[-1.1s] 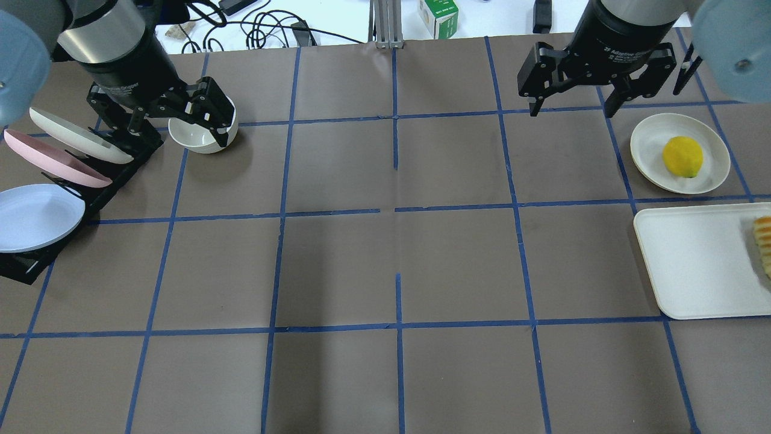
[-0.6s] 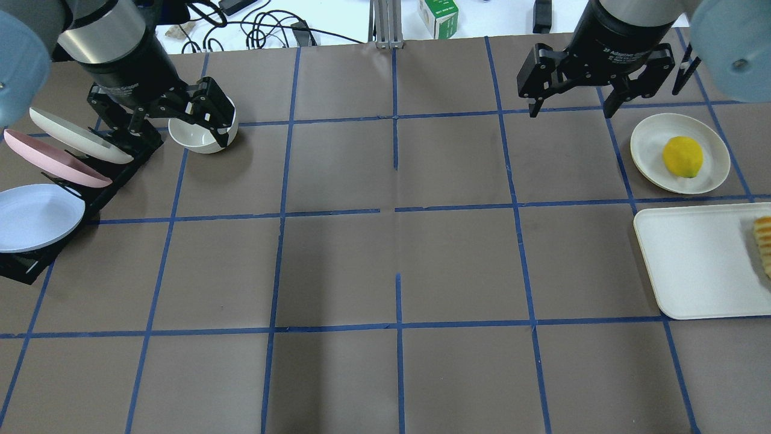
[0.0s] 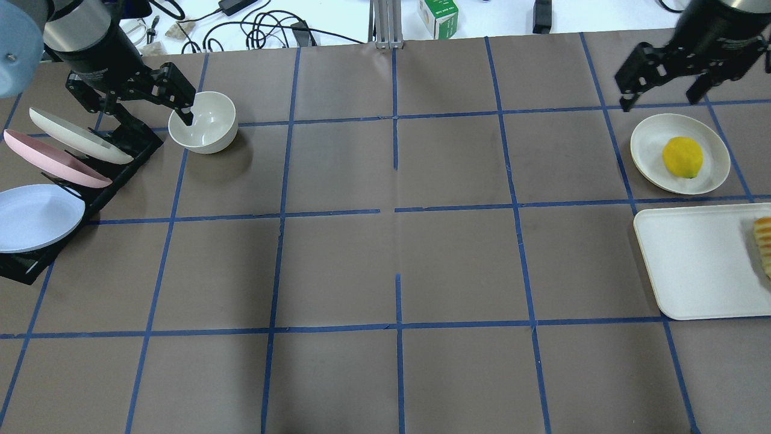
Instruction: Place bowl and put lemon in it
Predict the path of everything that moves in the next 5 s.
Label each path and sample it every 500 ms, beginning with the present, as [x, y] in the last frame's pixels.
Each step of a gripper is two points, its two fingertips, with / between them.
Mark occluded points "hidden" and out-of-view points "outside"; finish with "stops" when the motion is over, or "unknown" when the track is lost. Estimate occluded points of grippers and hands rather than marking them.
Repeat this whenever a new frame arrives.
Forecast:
white bowl: [202, 122] [202, 122] [202, 122] [202, 122] [206, 122] [212, 121] [217, 119] [223, 117] [313, 121] [367, 144] [390, 175]
yellow lemon: [682, 157] [682, 157] [682, 157] [682, 157] [682, 157] [689, 150] [703, 138] [716, 126] [643, 110] [591, 107] [560, 111]
robot's left gripper: [135, 125]/[189, 121] [134, 126]/[176, 125] [148, 121]/[186, 122] [159, 126]/[195, 125] [177, 130]/[203, 128] [186, 131]/[186, 131] [182, 129]/[182, 129] [187, 125]/[187, 125] [290, 124]/[290, 124] [352, 168]/[352, 168] [363, 193]/[363, 193]
robot's right gripper: [622, 108]/[684, 101] [738, 123]/outside [711, 137]/[759, 133] [670, 157]/[710, 154] [665, 161]/[696, 159] [673, 151]/[699, 148] [715, 134]/[749, 132] [703, 129]/[743, 126] [611, 114]/[652, 111] [534, 115]/[575, 114] [527, 116]/[568, 115]

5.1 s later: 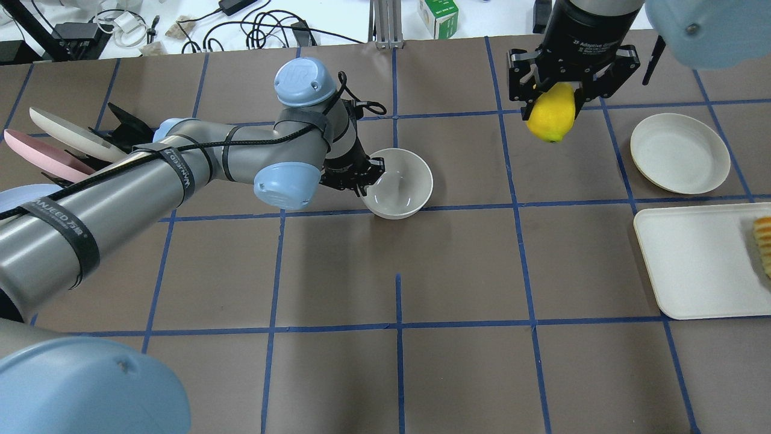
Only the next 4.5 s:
yellow lemon: [552, 112] [500, 117] [434, 141] [396, 167] [392, 181] [392, 189] stops
robot's left gripper: [362, 192]/[362, 192] [333, 174]/[361, 169] [257, 149]/[308, 149] [199, 149]/[257, 152] [162, 143]/[222, 143] [161, 137]/[221, 136] stops
robot's right gripper: [525, 116]/[566, 115] [479, 119]/[515, 120] [406, 140]/[437, 142] [378, 166]/[406, 168] [380, 183]/[406, 184] [374, 178]/[413, 179] [384, 143]/[435, 145] [415, 127]/[478, 131] [479, 110]/[545, 112] [560, 97]/[629, 97]

